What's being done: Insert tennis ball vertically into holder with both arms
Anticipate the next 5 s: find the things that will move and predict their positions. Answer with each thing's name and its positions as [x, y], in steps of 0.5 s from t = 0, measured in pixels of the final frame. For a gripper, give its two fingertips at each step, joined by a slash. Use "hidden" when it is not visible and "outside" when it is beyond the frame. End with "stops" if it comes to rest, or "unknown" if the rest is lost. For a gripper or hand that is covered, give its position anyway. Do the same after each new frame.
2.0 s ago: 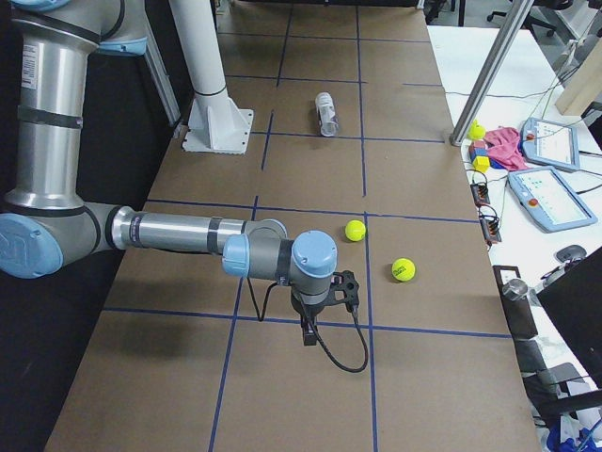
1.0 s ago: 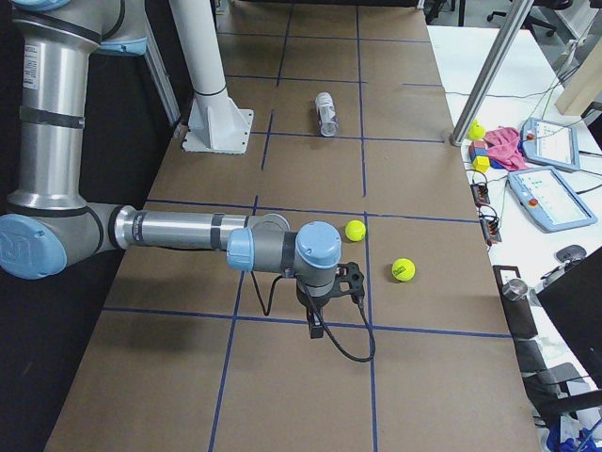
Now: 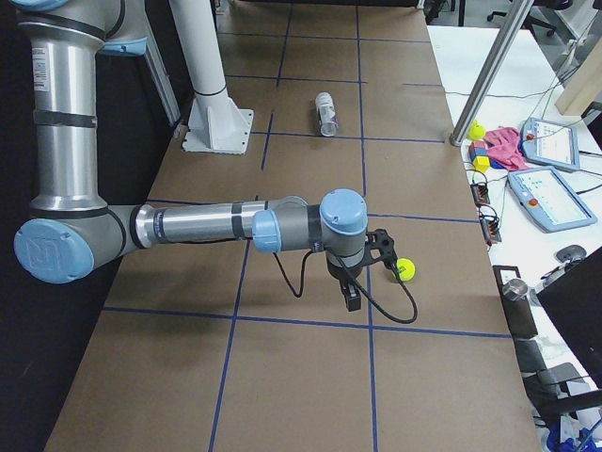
robot's left gripper: outside [377, 5]/[362, 13] [371, 29]/[353, 33] [360, 52]/[340, 56] [349, 73]/[329, 80] [345, 91]/[324, 99] [341, 103]/[321, 110] [338, 110]/[318, 116] [336, 112]/[316, 118] [335, 115]/[315, 121] [335, 120]/[315, 126]

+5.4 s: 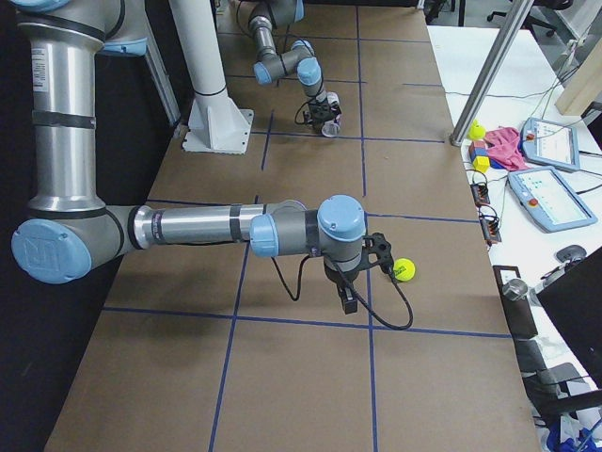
clear tennis ball can: [330, 115] [329, 114] [329, 114] [328, 114] [328, 114] [330, 113] [332, 112] [338, 105] [341, 98] [344, 91] [346, 88]
robot's left gripper: [336, 121]/[317, 127] [338, 119]/[318, 125] [338, 118]/[318, 125] [339, 120]/[319, 126] [339, 124]/[320, 130] [339, 126]/[321, 132] [343, 123]/[327, 129] [356, 105]/[341, 112] [361, 91]/[346, 99] [358, 75]/[343, 80] [360, 73]/[345, 77]

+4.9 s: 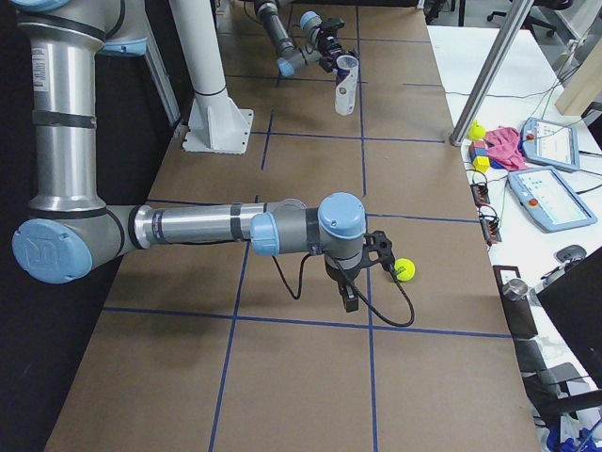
clear tennis ball can: [346, 86] [345, 95] [343, 102] [339, 105] [336, 107] stops
robot's left gripper: [359, 71]/[344, 75] [362, 80]/[346, 85] [356, 91]/[340, 97] [350, 96]/[334, 101] [350, 94]/[334, 100] [350, 94]/[333, 100] [351, 94]/[333, 100] [350, 95]/[333, 102] [350, 97]/[333, 104] stops

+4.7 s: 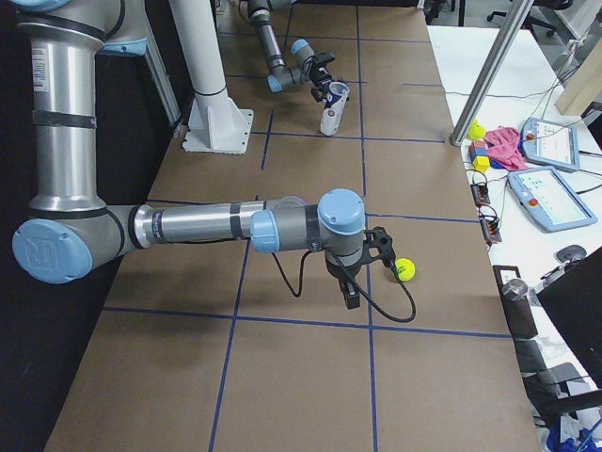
yellow tennis ball: hidden hidden hidden [355, 231] [355, 231] [355, 231] [355, 231] [355, 231] [356, 220] [353, 179] [344, 120]
robot's right gripper: [340, 270]/[350, 302] [342, 265]/[353, 296] [342, 261]/[352, 292] [349, 218]/[360, 244] [358, 199]/[369, 221] [360, 206]/[371, 227] [356, 215]/[367, 235] [351, 220]/[362, 239] [352, 221]/[360, 235] [357, 175]/[364, 189] [346, 114]/[350, 128]

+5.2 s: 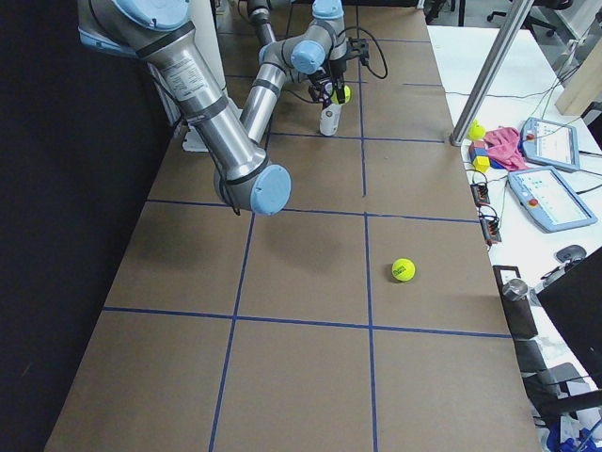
yellow tennis ball: [340, 93] [338, 77] [336, 68] [335, 87] [328, 125] stops
robot's right gripper: [340, 93]/[343, 106] [331, 67]/[332, 79] [337, 65]/[338, 75] [338, 71]/[339, 82] [337, 69]/[339, 83] [337, 67]/[338, 81] [338, 65]/[341, 81] [354, 85]/[360, 102] [371, 116]/[382, 132] [394, 162]/[412, 178] [411, 214]/[432, 232]

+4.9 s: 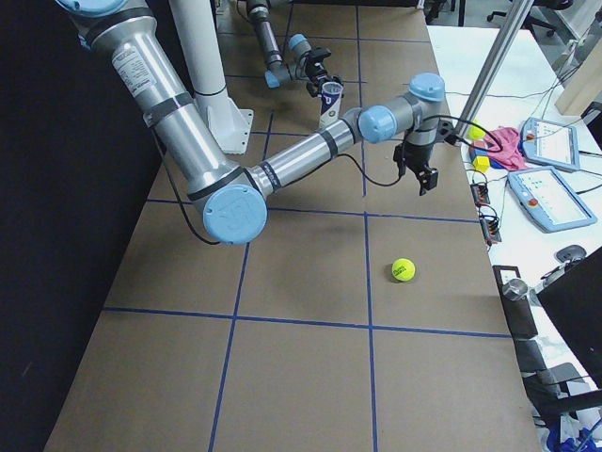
yellow tennis ball with black logo: [404, 269] [404, 269] [404, 269] [403, 270] [403, 270] [402, 259] [398, 218] [394, 176] [386, 139] [366, 112] [345, 85]
robot's right gripper: [411, 205]/[432, 223] [405, 240]/[426, 258] [401, 248]/[421, 267] [392, 253]/[412, 272] [389, 261]/[409, 280] [392, 266]/[408, 281] [400, 243]/[413, 255] [400, 190]/[411, 203] [373, 129]/[381, 141] [346, 93]/[351, 104] [331, 76]/[334, 86]

